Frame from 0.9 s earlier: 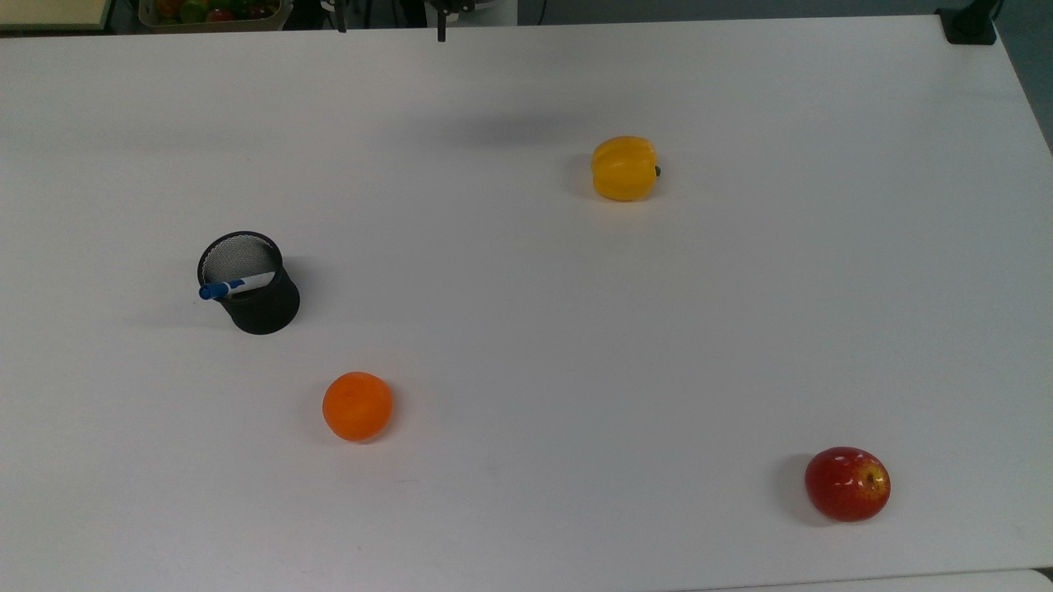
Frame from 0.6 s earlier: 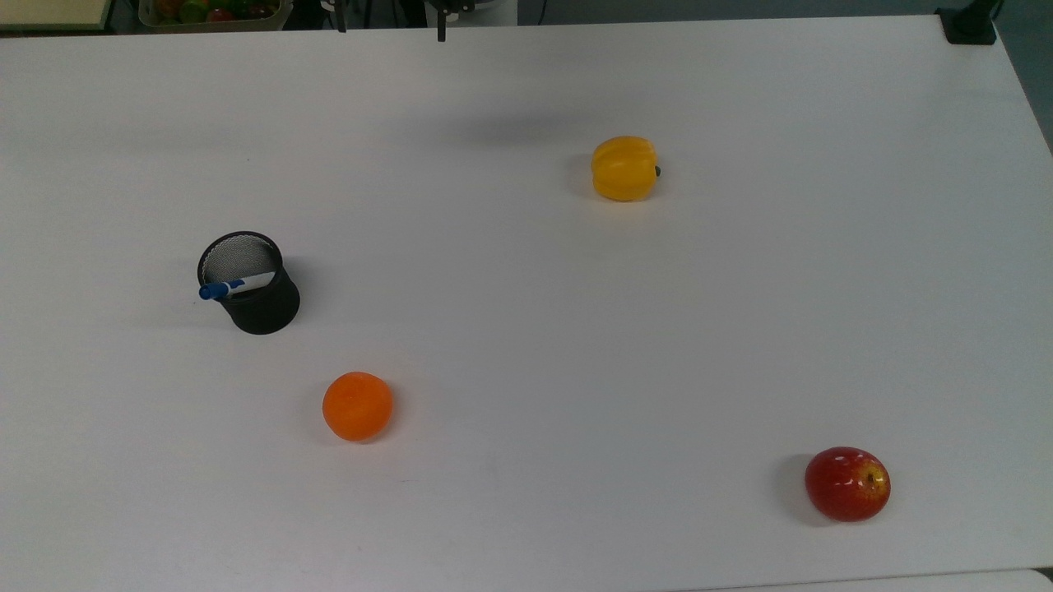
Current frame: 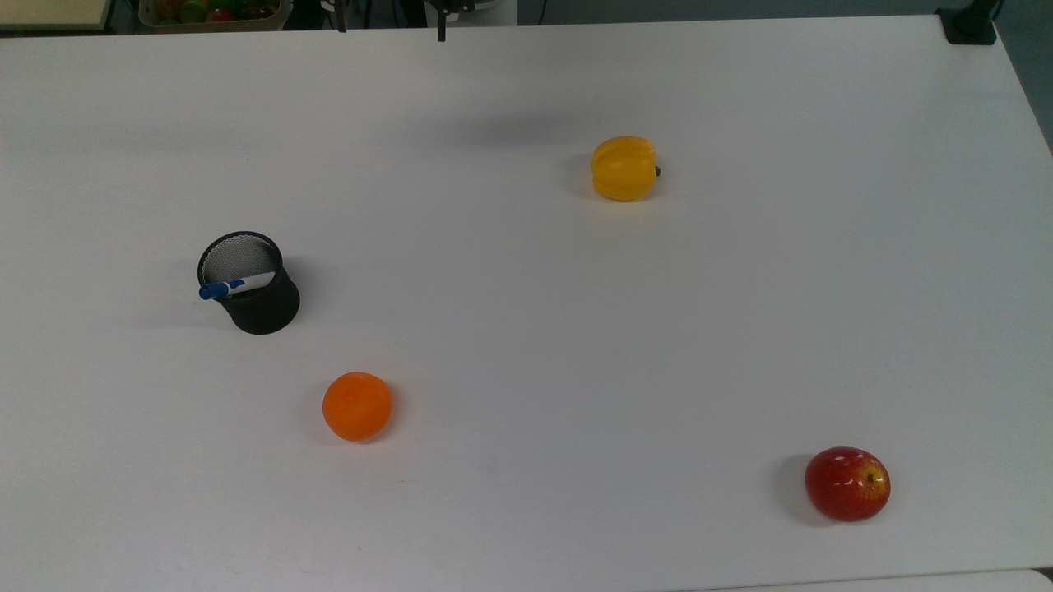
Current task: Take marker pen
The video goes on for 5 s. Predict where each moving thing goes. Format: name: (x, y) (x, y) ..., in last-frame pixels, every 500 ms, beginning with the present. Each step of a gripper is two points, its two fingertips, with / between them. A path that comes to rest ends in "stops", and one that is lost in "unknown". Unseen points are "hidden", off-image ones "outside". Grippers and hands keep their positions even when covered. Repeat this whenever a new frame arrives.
gripper: (349, 29)/(439, 37) (349, 29)/(439, 38) (350, 32)/(439, 41) (350, 34)/(439, 43) (308, 52)/(396, 65) (242, 94)/(327, 113) (185, 151)/(268, 176) (170, 212)/(246, 241) (175, 260)/(239, 285) (193, 287)/(229, 301) (197, 299)/(221, 308)

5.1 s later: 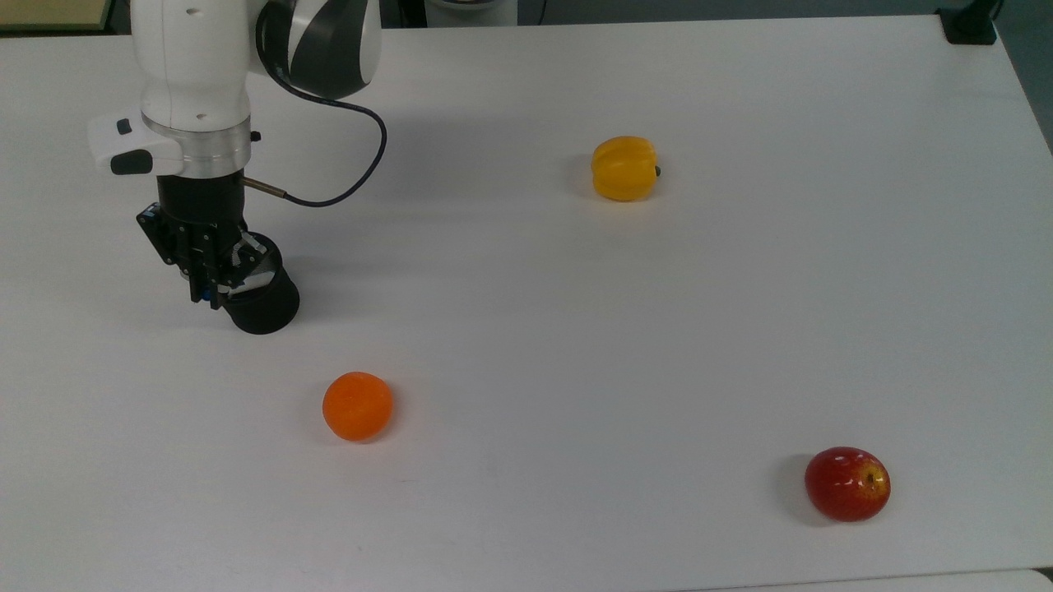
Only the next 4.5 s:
white marker pen with blue cap: (240, 285) (228, 280) (176, 239) (235, 207) (386, 164) (455, 157) (470, 167) (463, 225) (469, 242) (482, 242)
gripper: (199, 300)/(218, 308) (191, 299)/(205, 305) (124, 242)/(140, 248) (186, 217)/(203, 223) (369, 195)/(385, 198) (458, 196)/(473, 197) (463, 219)/(478, 220) (447, 217)/(495, 220) (430, 199)/(509, 204) (411, 79)/(497, 87)

